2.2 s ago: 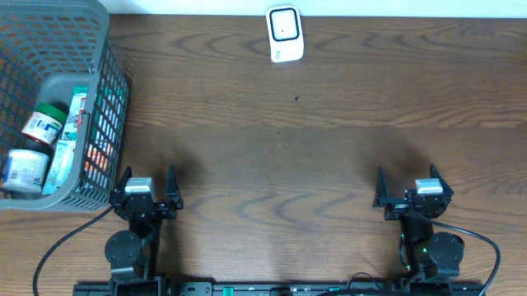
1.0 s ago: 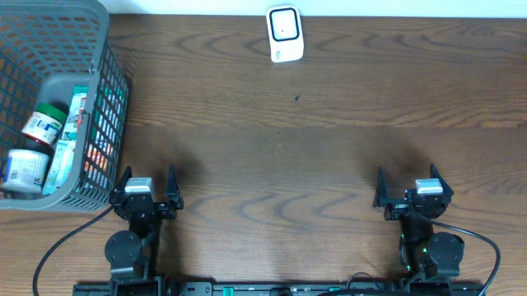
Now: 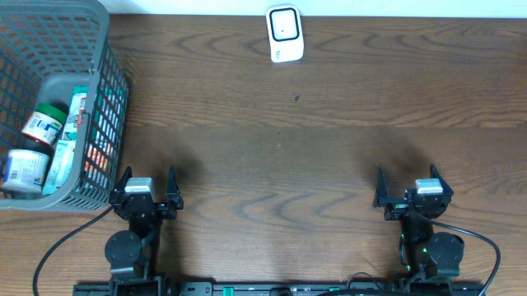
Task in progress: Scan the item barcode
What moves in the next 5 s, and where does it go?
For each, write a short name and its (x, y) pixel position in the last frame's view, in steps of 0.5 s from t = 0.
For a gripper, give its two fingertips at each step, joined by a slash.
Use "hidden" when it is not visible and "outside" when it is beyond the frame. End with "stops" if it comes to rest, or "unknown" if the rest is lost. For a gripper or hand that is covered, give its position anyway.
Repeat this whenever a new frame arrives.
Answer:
robot's left gripper: (135, 168)/(172, 168) (135, 168)/(172, 168) (135, 168)/(172, 168) (135, 168)/(172, 168) (135, 168)/(172, 168) (135, 168)/(172, 168) (135, 168)/(172, 168) (137, 173)/(175, 174) (141, 147)/(181, 148) (111, 67)/(159, 59) outside/(30, 49)

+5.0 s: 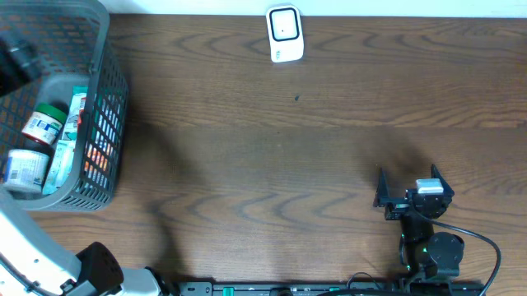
red stick sachet: (81, 120) (81, 120) (81, 120) (81, 120) hidden hidden hidden (46, 66) (112, 79) (178, 91) (221, 113)
robot's left gripper: outside/(30, 49) outside/(32, 73) (39, 118)/(71, 98) (55, 113)/(83, 101) (68, 129)/(94, 118) (83, 136)/(93, 132) (76, 121)/(78, 120) (8, 66)/(10, 65) (146, 95)/(148, 94) (193, 109)/(194, 108) (221, 130)/(223, 130)

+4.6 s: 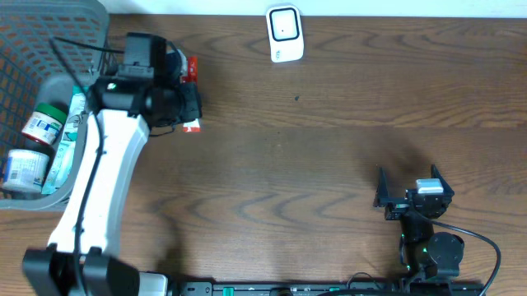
red stick sachet: (191, 94) (229, 117) (259, 137) (266, 146) stops
robot's left gripper: (195, 108)/(196, 108) (229, 134)/(230, 133) (261, 149)/(262, 149) (249, 153)/(275, 154) (253, 141)/(254, 141) (257, 159)/(259, 159) (241, 137)/(248, 137) (224, 114)/(235, 113) (196, 131)/(210, 129) (164, 141)/(178, 137) (133, 139)/(149, 133)

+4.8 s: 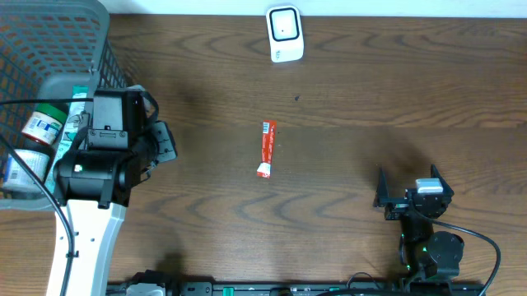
orange tissue pack: hidden hidden hidden (97, 156) (97, 156) (97, 156) (98, 157) (99, 160) (101, 161) (92, 148) (75, 125)
robot's left gripper: (150, 140)/(165, 136) (122, 138)/(140, 131) (109, 125)/(129, 116) (38, 113)/(61, 96) (19, 139)/(51, 109) (59, 157)/(91, 131) (79, 164)/(104, 144) (94, 157)/(105, 148) (94, 160)/(109, 148) (94, 147)/(95, 146) (30, 105)/(31, 103)

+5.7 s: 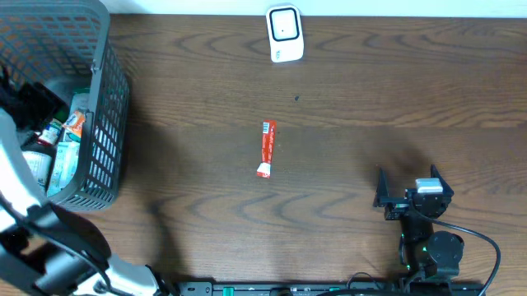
orange tissue pack: (74, 124) (74, 124) (74, 123) (68, 108) (90, 79) (230, 112) (278, 143) (296, 157) stops
robot's left gripper: (39, 131)/(61, 106) (68, 138)/(86, 114) (81, 140)/(92, 126) (57, 111)/(64, 103) (95, 88)/(105, 81) (260, 133)/(270, 134) (296, 159)/(306, 160) (283, 159)/(309, 163) (273, 122)/(304, 129) (238, 99)/(274, 103) (197, 90)/(234, 88)

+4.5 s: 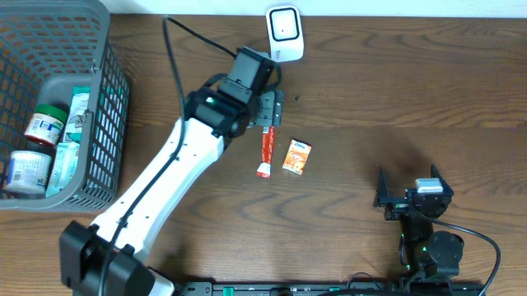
robot's left gripper: (238, 99)/(274, 103) (197, 90)/(234, 88) (161, 84)/(201, 77) (113, 100)/(157, 87) (57, 133)/(100, 109) (36, 132)/(74, 102) (31, 145)/(66, 114) (58, 162)/(92, 139) (72, 178)/(104, 161) (79, 168)/(84, 166) (50, 135)/(51, 134)

